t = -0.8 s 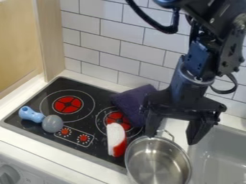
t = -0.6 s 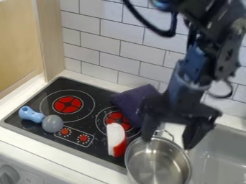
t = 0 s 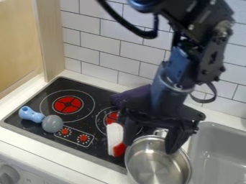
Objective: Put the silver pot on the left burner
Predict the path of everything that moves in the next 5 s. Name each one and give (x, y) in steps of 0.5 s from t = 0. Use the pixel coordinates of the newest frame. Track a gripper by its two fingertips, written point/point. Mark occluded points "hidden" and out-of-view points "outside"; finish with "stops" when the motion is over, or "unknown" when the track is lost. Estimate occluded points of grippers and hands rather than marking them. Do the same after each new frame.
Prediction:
silver pot: (158, 164) (158, 164) (158, 164) (158, 164) (160, 162) (169, 157) (171, 133) (134, 104) (96, 83) (76, 85) (75, 89)
red and white toy food slice: (116, 140) (116, 140) (116, 140) (115, 134) (115, 132) stops
black robot gripper: (127, 145)/(169, 153) (102, 165)/(146, 169) (108, 169)/(148, 166) (118, 163)/(149, 160) (129, 162)/(144, 159) (135, 164)/(144, 161) (133, 137)/(143, 134) (98, 107)/(107, 105) (65, 88)/(73, 85) (48, 89)/(55, 87) (50, 95)/(57, 93)

